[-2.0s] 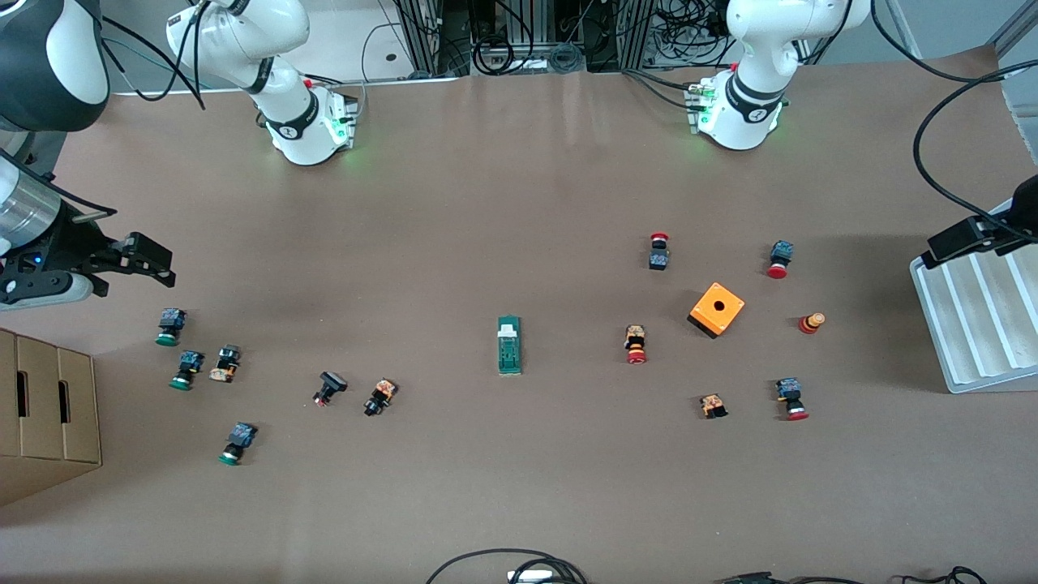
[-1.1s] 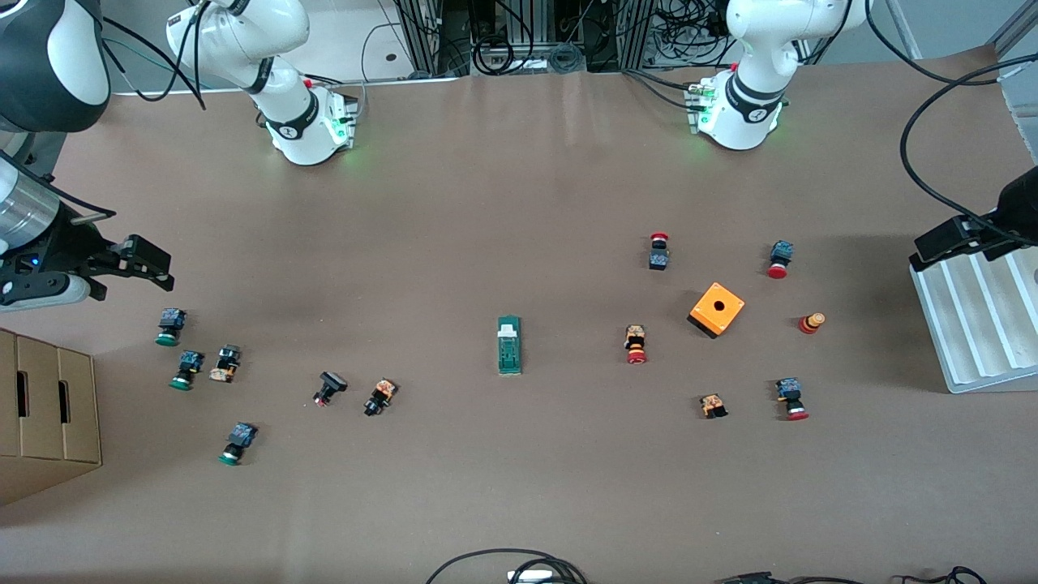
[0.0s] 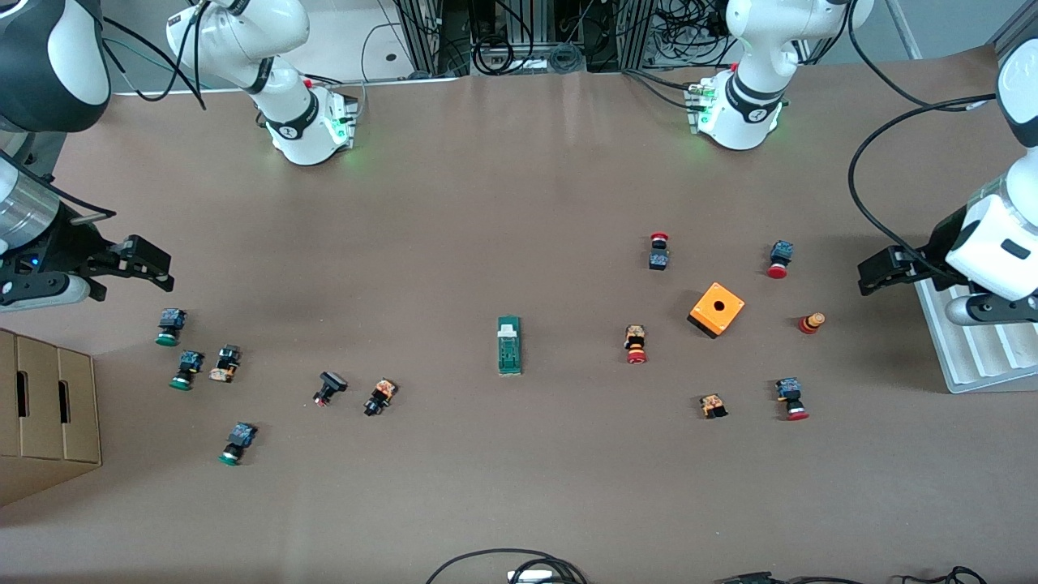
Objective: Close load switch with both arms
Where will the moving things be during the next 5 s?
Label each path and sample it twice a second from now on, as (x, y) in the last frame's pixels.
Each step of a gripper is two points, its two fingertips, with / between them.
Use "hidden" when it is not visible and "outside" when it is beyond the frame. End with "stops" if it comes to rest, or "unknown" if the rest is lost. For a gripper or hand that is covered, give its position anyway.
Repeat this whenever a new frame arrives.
robot's left gripper: (865, 288)/(933, 284) (830, 266)/(904, 262) (663, 228)/(733, 212) (591, 163)/(655, 142) (531, 176)/(587, 159) (500, 199)/(553, 188) (485, 246)/(535, 238) (481, 275)/(528, 270) (483, 291)/(528, 285) (479, 308)/(523, 303) (484, 318)/(525, 313)
robot's right gripper: (109, 296)/(171, 287) (110, 297)/(172, 288) (113, 297)/(175, 288) (113, 297)/(175, 288) (113, 297)/(175, 288) (113, 297)/(175, 288) (113, 297)/(175, 288) (114, 298)/(175, 288) (137, 306)/(198, 295) (184, 316)/(243, 302) (236, 316)/(288, 316)

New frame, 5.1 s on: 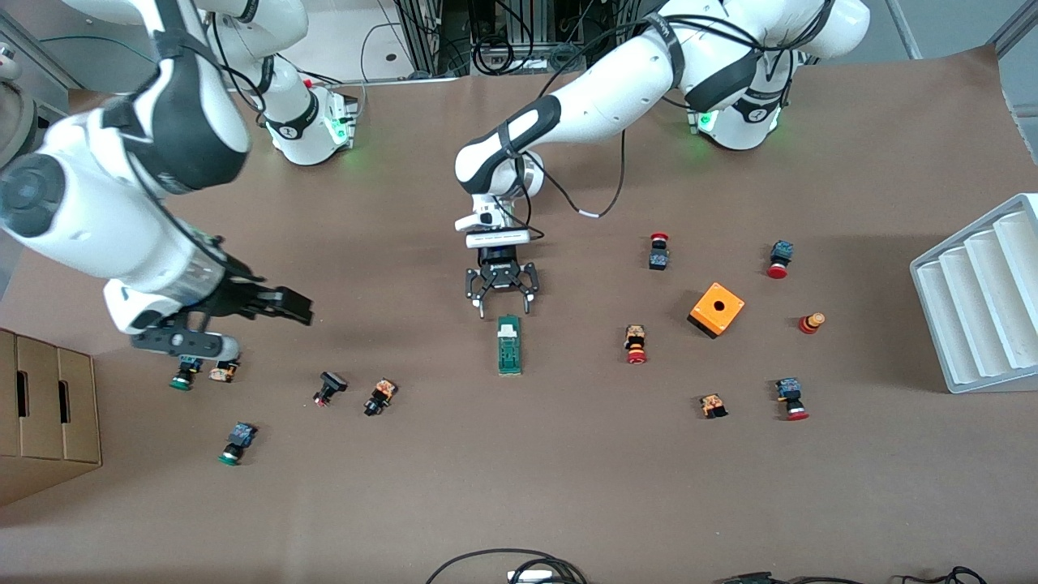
robot's right gripper: (259, 314)/(309, 319) (332, 304)/(375, 325) (396, 300)/(426, 336) (458, 302)/(477, 343) (493, 302)/(506, 339) (507, 311)/(516, 344) (504, 317)/(512, 343) (503, 316)/(510, 339) (507, 318)/(513, 337) stops

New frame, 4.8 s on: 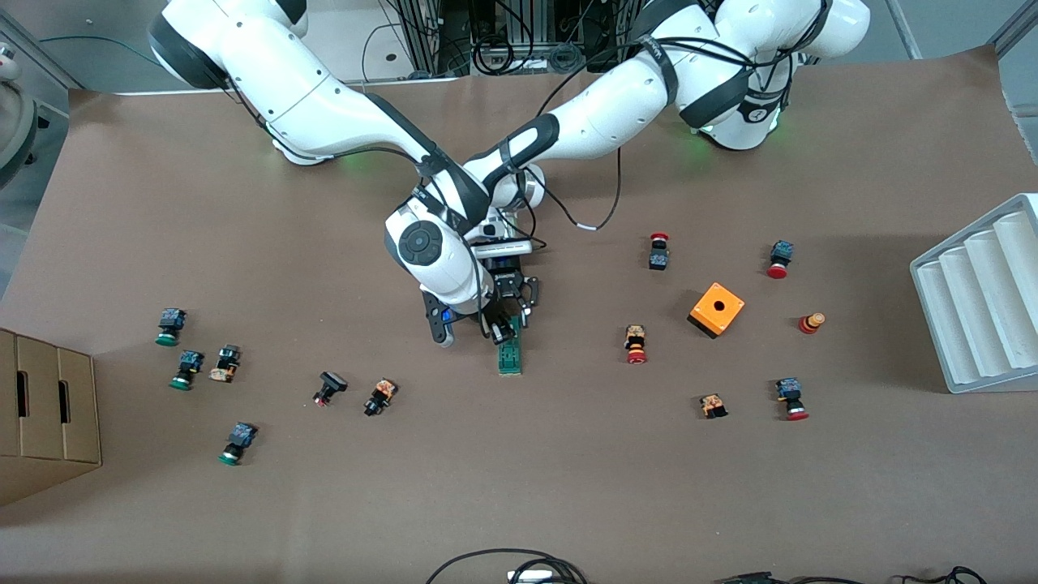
robot's right gripper: (508, 322)/(513, 337) (509, 325)/(513, 336) (509, 325)/(513, 335) (509, 326)/(512, 335) (509, 327)/(512, 335) (508, 327)/(511, 336) (506, 336)/(508, 345) (507, 343)/(510, 352) (509, 345)/(511, 353) stops

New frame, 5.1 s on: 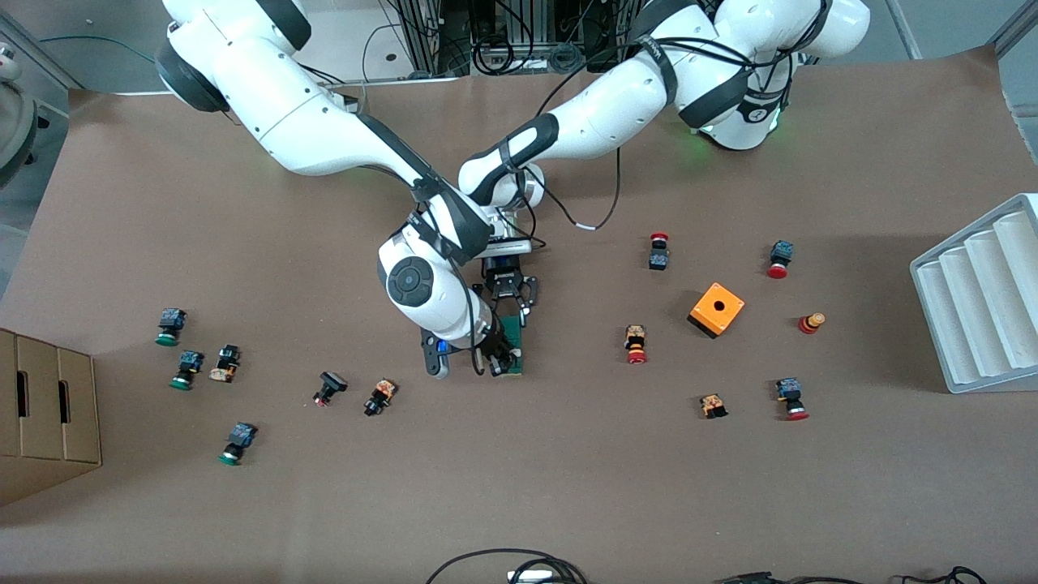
robot's left gripper: (497, 332)/(522, 328) (497, 332)/(522, 328) (497, 332)/(522, 328) (497, 331)/(523, 328) (497, 331)/(523, 328) (497, 331)/(522, 328) (491, 330)/(529, 325) (488, 328)/(529, 320) (474, 312)/(517, 301) (462, 290)/(508, 279) (459, 273)/(508, 263)
robot's right gripper: (511, 352)/(513, 360) (513, 359)/(515, 367) (518, 366)/(520, 374) (519, 368)/(520, 376) (518, 366)/(521, 379) (492, 358)/(503, 399) (405, 322)/(429, 361) (308, 296)/(348, 321) (160, 297)/(209, 298) (118, 280)/(175, 271) (127, 290)/(185, 280)

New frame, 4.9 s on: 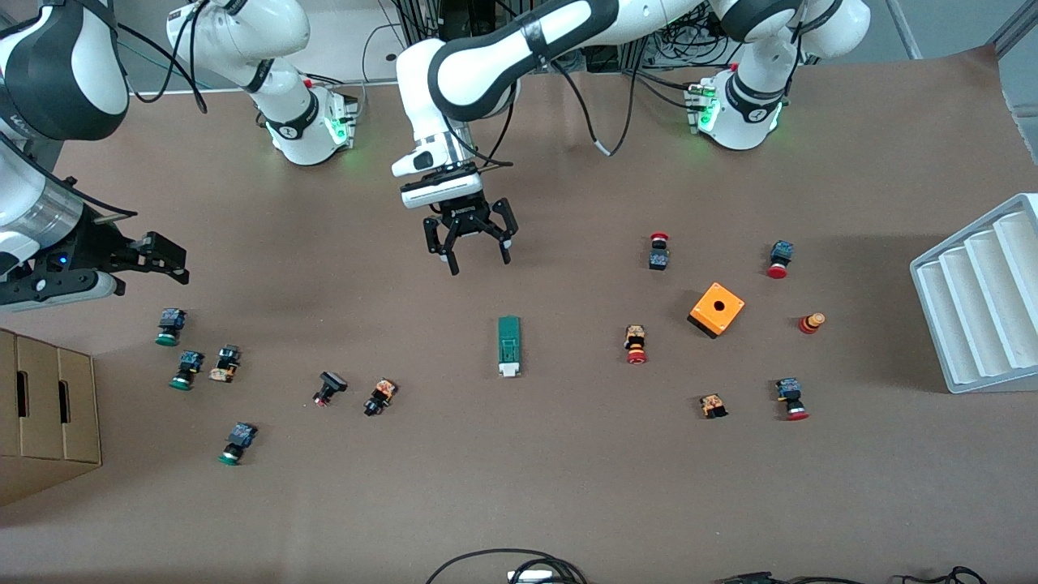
robot's left gripper: (458, 276)/(506, 265) (469, 265)/(519, 256) (488, 247)/(544, 241) (565, 249)/(632, 250) (627, 272)/(700, 274) (699, 288)/(778, 293) (800, 303)/(878, 302) (888, 294)/(955, 280) (915, 273)/(981, 259) (898, 275)/(962, 262) (885, 273)/(947, 260)
robot's right gripper: (128, 290)/(186, 280) (111, 291)/(171, 282) (108, 302)/(168, 294) stops

